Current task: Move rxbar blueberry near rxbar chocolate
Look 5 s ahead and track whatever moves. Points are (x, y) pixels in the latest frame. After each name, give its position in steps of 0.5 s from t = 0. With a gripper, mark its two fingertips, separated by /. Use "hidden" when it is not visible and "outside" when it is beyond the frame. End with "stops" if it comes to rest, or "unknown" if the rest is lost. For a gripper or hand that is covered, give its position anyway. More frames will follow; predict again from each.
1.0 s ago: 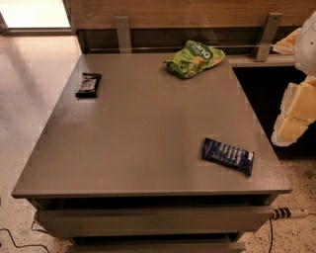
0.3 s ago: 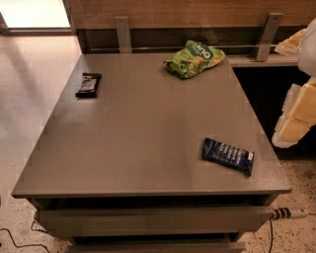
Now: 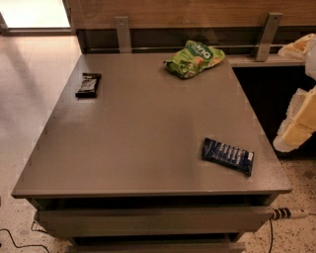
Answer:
blue rxbar blueberry bar: (228, 156) (228, 156) (228, 156) (228, 156) (228, 156) (228, 156) (228, 156) (228, 156) (228, 156) (228, 153) (228, 149)
robot gripper: (280, 52)/(278, 147) (294, 72)/(286, 163) (290, 92)/(279, 175) (267, 111)/(259, 182) (258, 118)/(251, 184) (251, 121)/(241, 186) (244, 125)/(235, 187) (240, 129)/(230, 183) (234, 133)/(226, 173) (232, 134)/(226, 166) (230, 135)/(225, 159)

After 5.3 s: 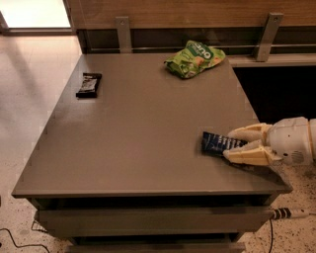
blue rxbar blueberry bar: (228, 147) (221, 119) (206, 80) (184, 73) (162, 67) (142, 65) (125, 73) (119, 73) (116, 74) (115, 75) (113, 75)
robot gripper: (229, 135)/(225, 155) (226, 108)/(219, 125) (213, 70)/(203, 85) (190, 63)/(182, 77) (167, 56)/(160, 70) (146, 55)/(140, 67) (128, 63)/(123, 75) (122, 64)/(117, 76) (119, 65)/(114, 78) (117, 66)/(112, 78) (116, 66)/(111, 78)

